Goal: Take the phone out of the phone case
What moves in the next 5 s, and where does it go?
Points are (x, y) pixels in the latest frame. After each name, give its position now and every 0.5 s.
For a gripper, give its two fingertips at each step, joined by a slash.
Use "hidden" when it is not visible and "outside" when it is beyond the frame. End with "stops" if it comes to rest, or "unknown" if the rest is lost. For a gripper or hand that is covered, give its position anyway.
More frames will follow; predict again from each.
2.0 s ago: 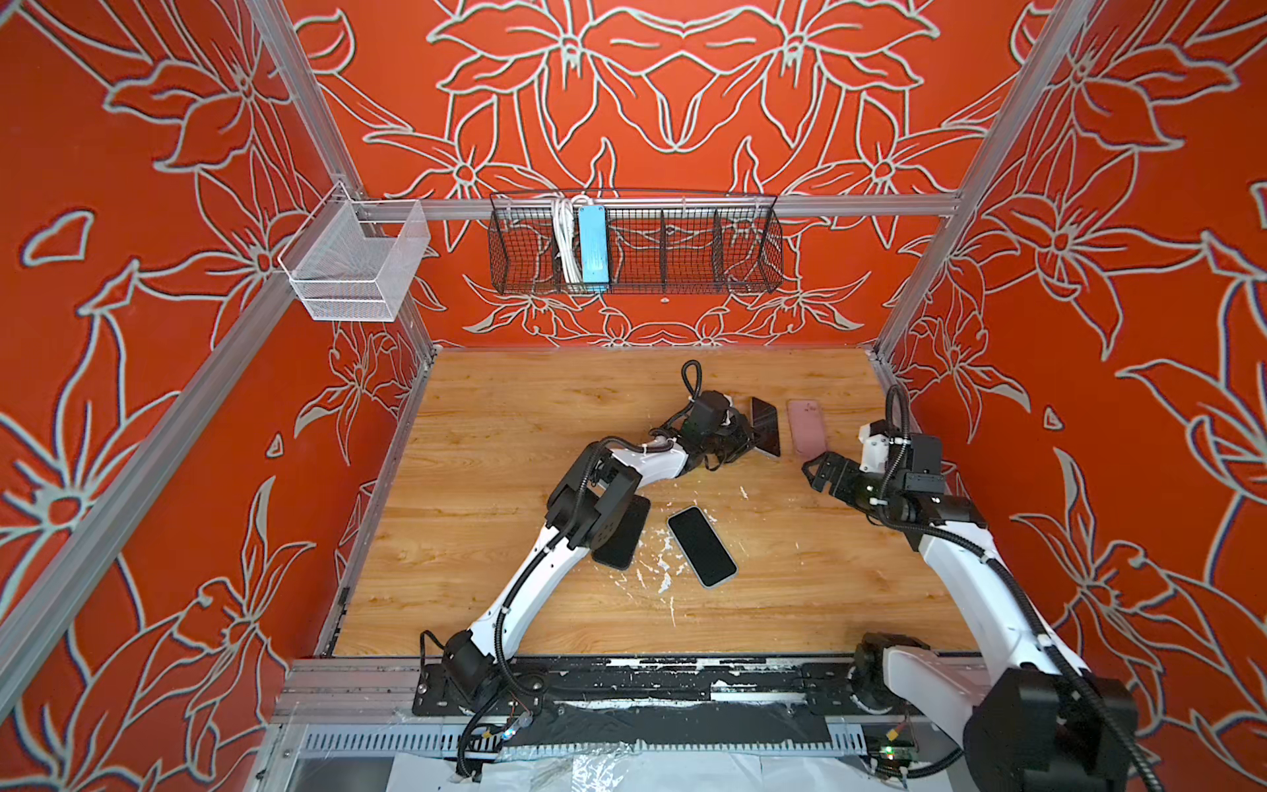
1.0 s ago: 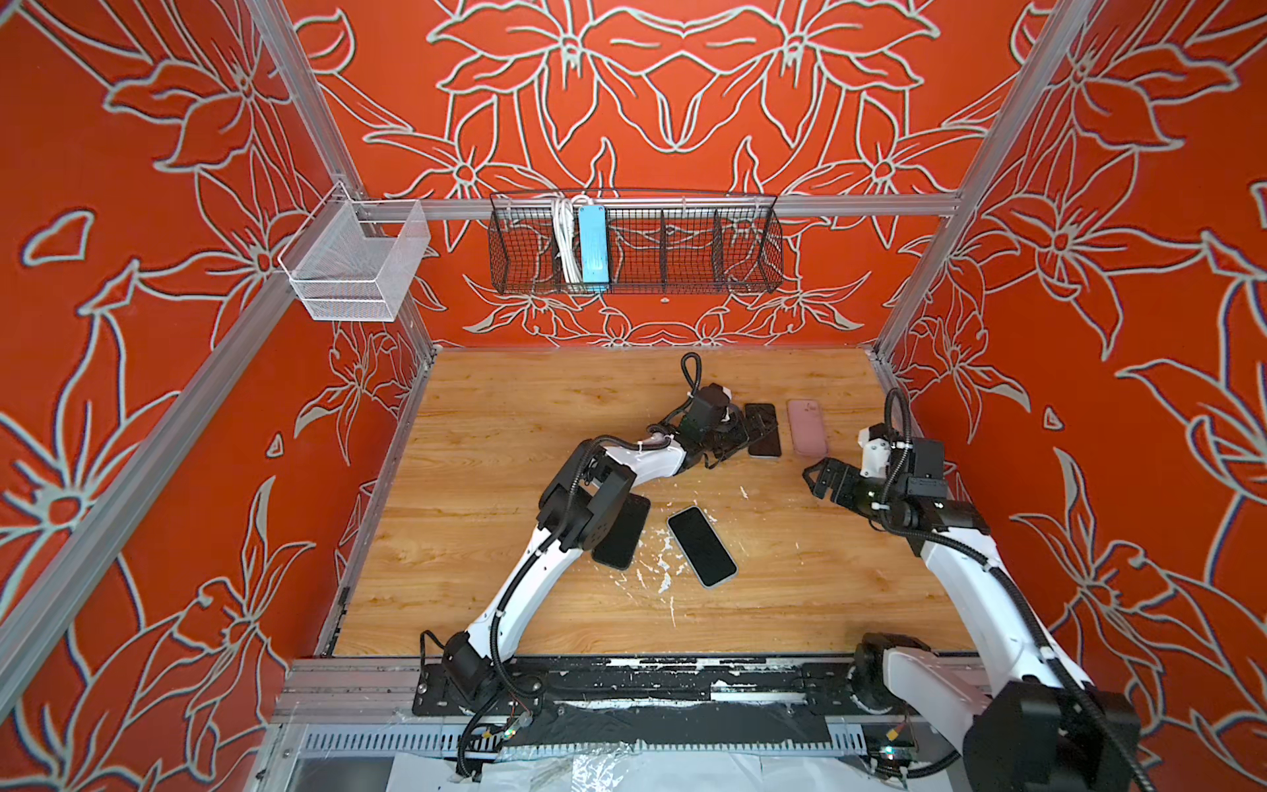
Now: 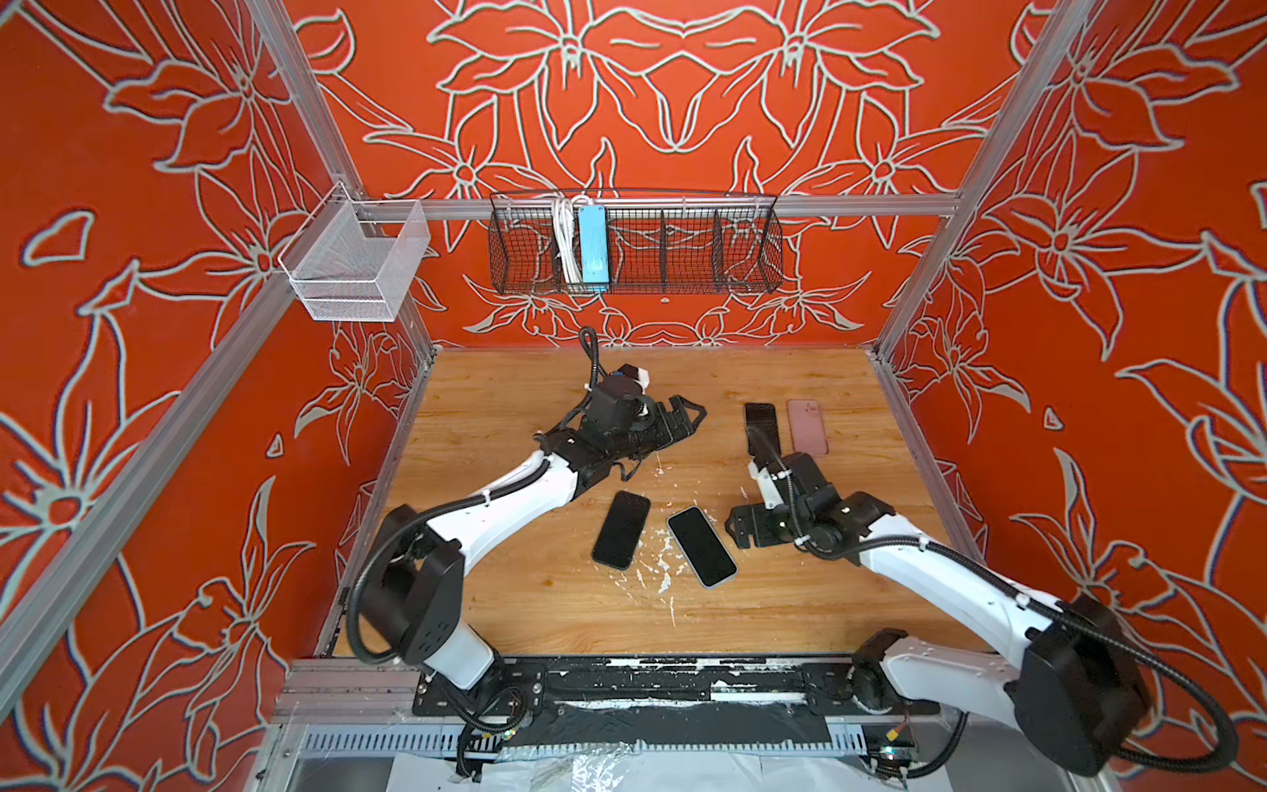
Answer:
phone in pale case: (703, 546) (703, 546) (703, 546) (703, 546) (703, 546) (703, 546) (703, 545) (701, 535) (701, 522) (701, 509) (700, 504)
left gripper: (677, 398)/(705, 410) (596, 424)/(624, 436) (571, 433)/(602, 445) (561, 436)/(592, 447) (562, 437)/(593, 447) (564, 444)/(595, 453) (582, 457)/(612, 470) (622, 464)/(651, 481) (654, 469)/(673, 487) (675, 473)/(683, 489) (675, 472)/(683, 487)
right gripper: (726, 521)/(740, 546) (690, 541)/(706, 572) (679, 543)/(696, 575) (674, 546)/(692, 577) (679, 552)/(697, 582) (683, 554)/(699, 584) (685, 553)/(700, 583) (687, 544)/(702, 573) (686, 535)/(702, 561) (687, 523)/(703, 548) (685, 518)/(701, 544)

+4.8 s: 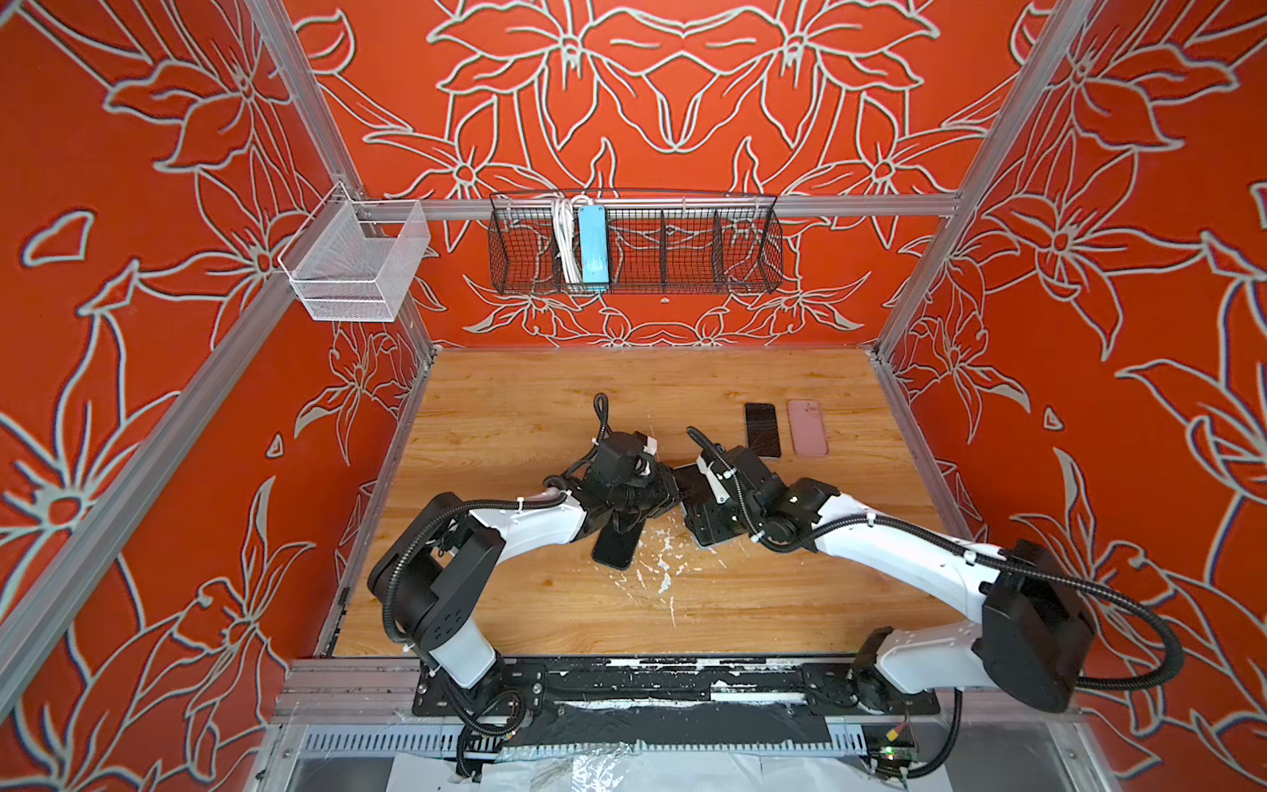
phone in pale case: (701, 505) (699, 503) (697, 463) (697, 427) (697, 400) stops
left gripper: (675, 471)/(683, 487) (675, 473)/(683, 487) (678, 444)/(679, 456) (681, 415)/(678, 427) (684, 391)/(680, 404) stops
right gripper: (685, 519)/(701, 544) (685, 517)/(701, 543) (702, 493)/(722, 523) (714, 478)/(731, 504) (718, 465)/(730, 483) (710, 442)/(719, 458) (707, 437)/(714, 449) (704, 433)/(709, 443) stops

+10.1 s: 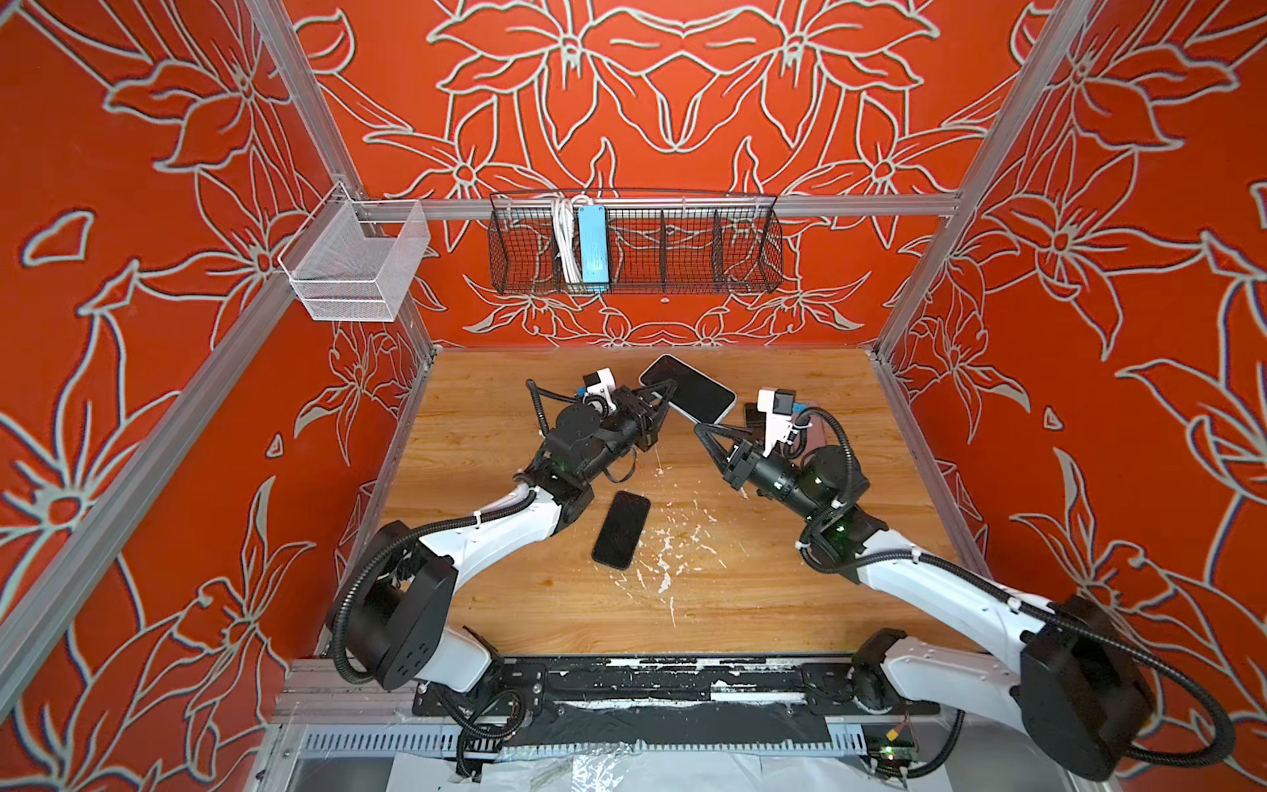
phone in pale case: (687, 392) (687, 393) (688, 396) (690, 396) (692, 395) (697, 386) (690, 381) (675, 381) (660, 398) (651, 422) (647, 436)
left gripper: (675, 382)/(671, 396) (674, 385)/(670, 397) (676, 388)/(671, 399) (678, 388)/(672, 400) (680, 387)/(675, 399) (685, 378)/(679, 390) (680, 370)/(674, 382) (669, 368)/(664, 378) (657, 385)/(653, 392) (650, 408)/(645, 415) (647, 424)/(641, 430)
right gripper: (699, 424)/(697, 432) (698, 425)/(696, 433) (698, 427)/(696, 435) (702, 428)/(699, 436) (706, 428)/(703, 436) (707, 428)/(705, 436) (718, 434)/(707, 449) (725, 433)/(709, 455) (710, 443)/(697, 468) (685, 465)/(677, 489) (671, 471)/(663, 491)

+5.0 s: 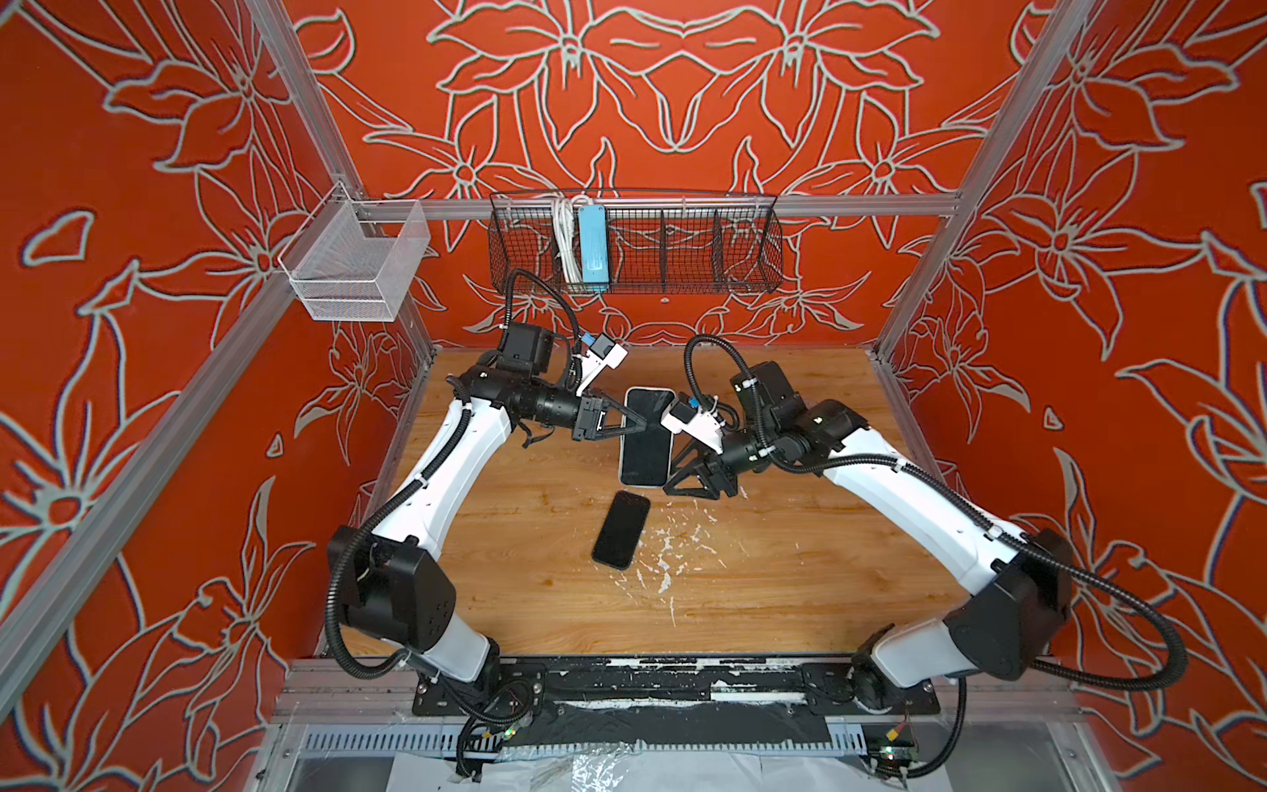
right gripper: (671, 471)/(663, 491) (668, 474)/(662, 490) (664, 475)/(656, 489) (659, 479)/(651, 492) (650, 486)/(642, 498) (672, 465)/(664, 491) (670, 472)/(665, 500) (662, 477)/(655, 495) stops

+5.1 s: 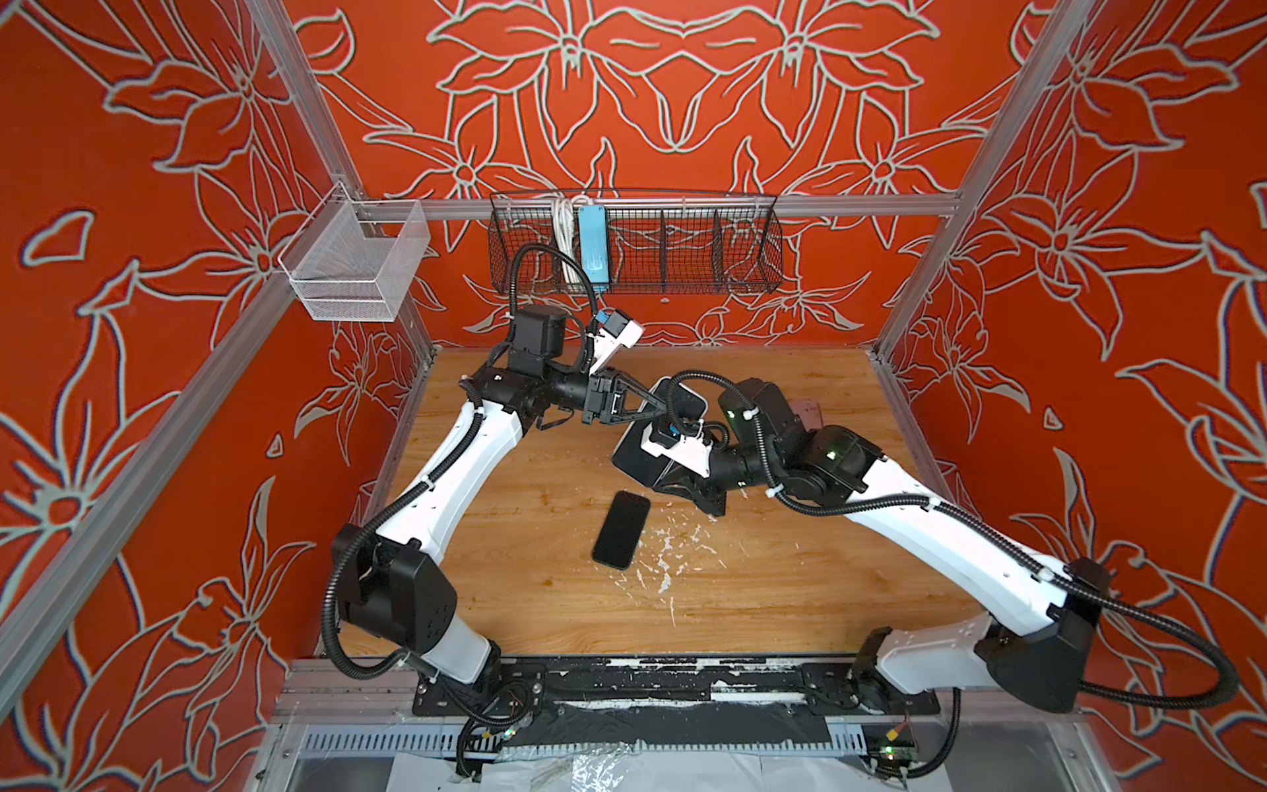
phone in pale case: (659, 434) (665, 432) (667, 416) (649, 391) (647, 376) (671, 388) stops
left gripper: (667, 410)/(659, 418) (673, 410)/(665, 418) (671, 390)/(663, 400) (640, 372)/(635, 385) (636, 360)/(631, 374) (659, 372)/(653, 386) (655, 366)/(649, 382) stops
right gripper: (661, 477)/(653, 489) (673, 461)/(667, 473) (687, 442)/(679, 453) (710, 440)/(701, 458) (721, 438)/(715, 445) (709, 432)/(707, 440) (697, 424)/(693, 432) stops

